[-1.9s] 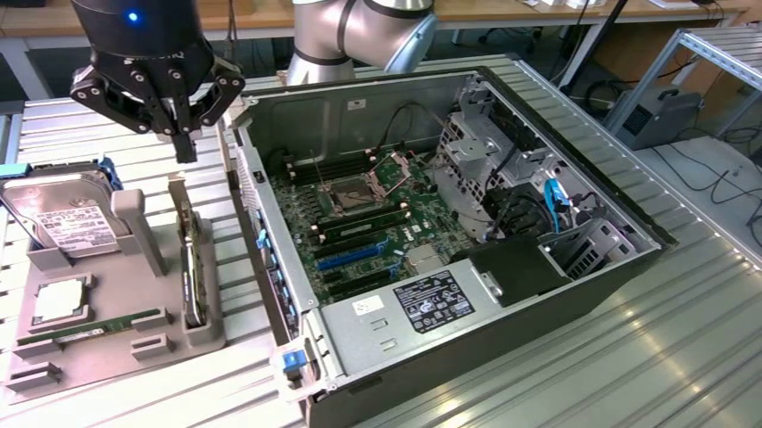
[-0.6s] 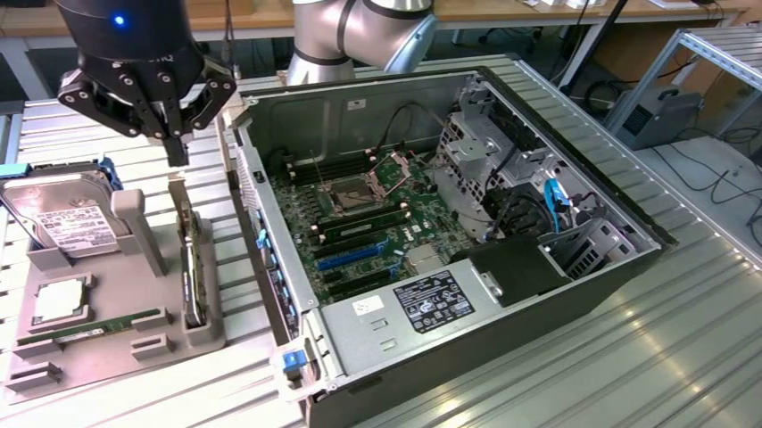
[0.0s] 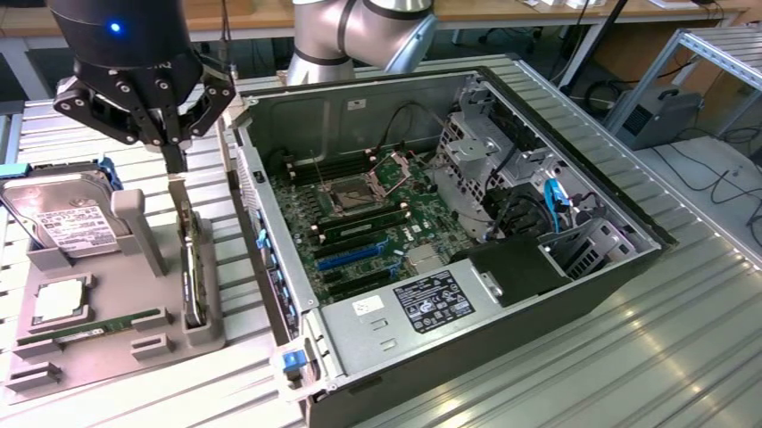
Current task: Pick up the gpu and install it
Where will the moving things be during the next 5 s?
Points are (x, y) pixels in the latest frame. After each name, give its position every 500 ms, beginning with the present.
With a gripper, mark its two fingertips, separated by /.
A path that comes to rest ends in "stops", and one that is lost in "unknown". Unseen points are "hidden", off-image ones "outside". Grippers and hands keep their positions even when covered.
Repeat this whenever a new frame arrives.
gripper: (179, 166)/(179, 166) (179, 175)/(178, 175) (179, 182)/(178, 182) (179, 188)/(178, 188) (179, 190)/(178, 190) (179, 190)/(179, 191) (179, 190)/(179, 191) (180, 190)/(178, 191) (194, 188)/(164, 193) (201, 186)/(156, 193) (199, 190)/(154, 198)

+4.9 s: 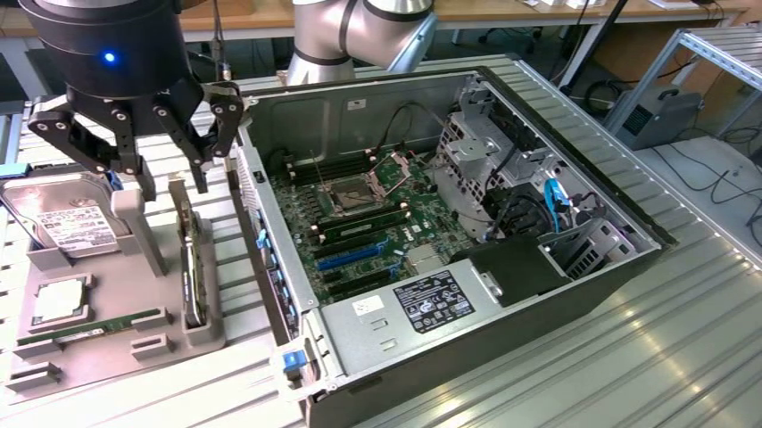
gripper: (200, 189)/(155, 197) (199, 207)/(156, 214) (204, 238)/(165, 246) (208, 255)/(173, 263) (208, 256)/(175, 263) (200, 258)/(184, 262) stops

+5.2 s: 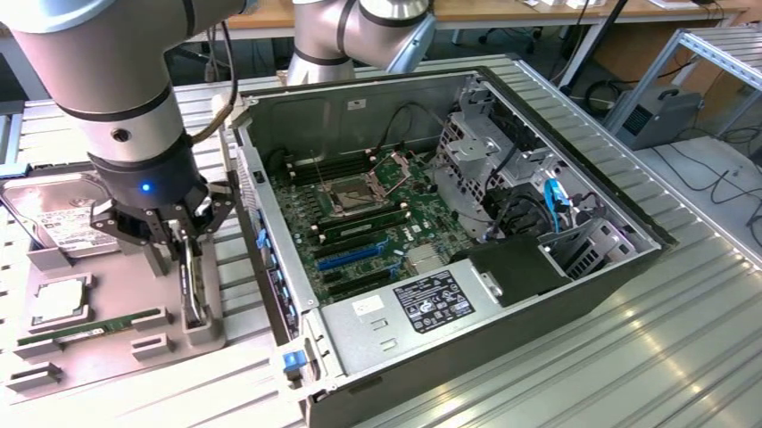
graphics card: (189, 259) (188, 257) (187, 255) (186, 253) (185, 251) (184, 249) (183, 247) (183, 245) (182, 243) stops
gripper: (197, 252)/(182, 255) (196, 248)/(180, 251) (195, 244)/(179, 248) (194, 242)/(178, 245) (193, 239)/(177, 242) (192, 236)/(176, 240) (191, 234)/(175, 238) (190, 232)/(174, 235) (189, 229)/(173, 233) (188, 227)/(172, 230) (187, 223)/(170, 226)

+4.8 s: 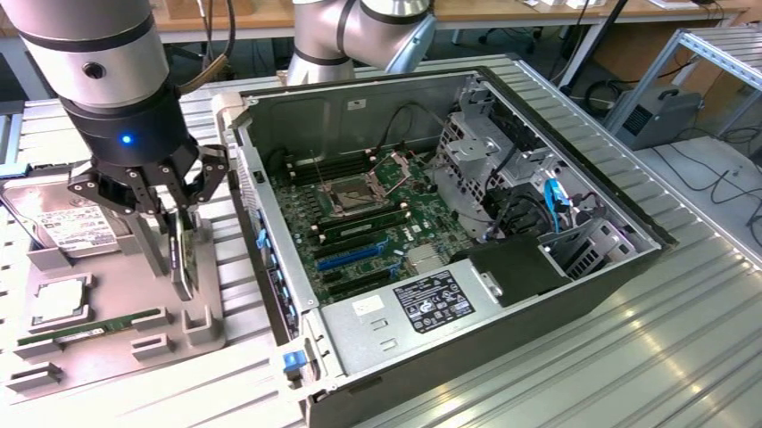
graphics card: (181, 239) (179, 235) (178, 232) (177, 228) (176, 224) (174, 219) (172, 214) (169, 208) (167, 203) (165, 197) (163, 191)
gripper: (188, 225)/(171, 228) (186, 221)/(170, 224) (185, 217)/(168, 220) (183, 213)/(166, 216) (182, 208)/(164, 211) (180, 203)/(162, 206) (177, 195)/(159, 198) (176, 191)/(157, 194) (173, 184)/(155, 187) (172, 179)/(153, 182) (170, 173)/(150, 176)

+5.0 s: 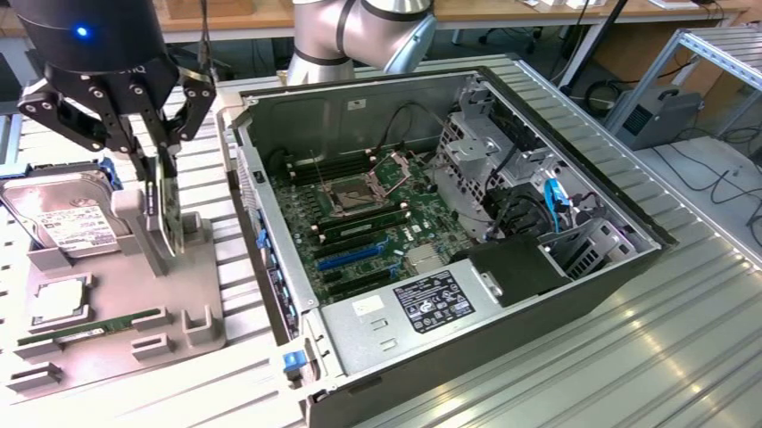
graphics card: (163, 191) (161, 187) (159, 182) (157, 177) (154, 171) (152, 165) (149, 158) (151, 157) (154, 156) (166, 155) (178, 155)
gripper: (170, 173)/(150, 176) (168, 168)/(148, 171) (166, 162)/(146, 165) (164, 156)/(144, 159) (161, 148)/(140, 151) (159, 142)/(138, 145) (157, 136)/(136, 139) (157, 136)/(135, 138) (161, 135)/(140, 138) (172, 134)/(151, 137) (183, 133)/(162, 136)

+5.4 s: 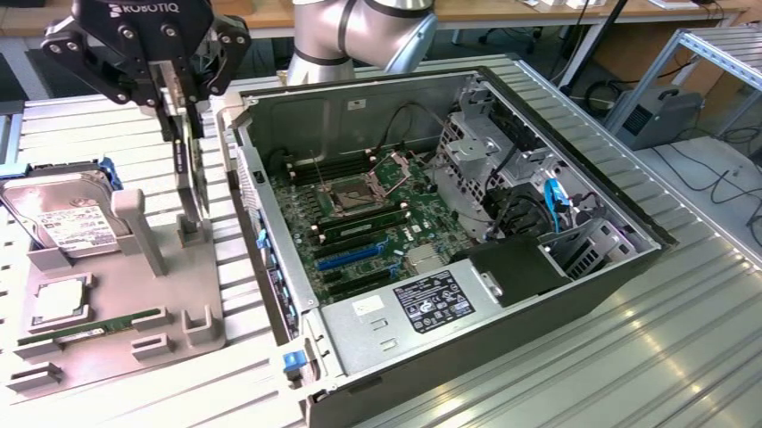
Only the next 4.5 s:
graphics card: (188, 155) (199, 154) (210, 153) (222, 153) (235, 152) (248, 152) (261, 151) (274, 151) (286, 150) (293, 150)
gripper: (193, 133)/(173, 136) (205, 134)/(185, 136) (215, 136)/(195, 139) (226, 137)/(206, 140) (237, 137)/(217, 140) (248, 136)/(229, 139) (263, 135)/(244, 138) (277, 134)/(258, 137) (287, 134)/(269, 136) (295, 133)/(277, 135)

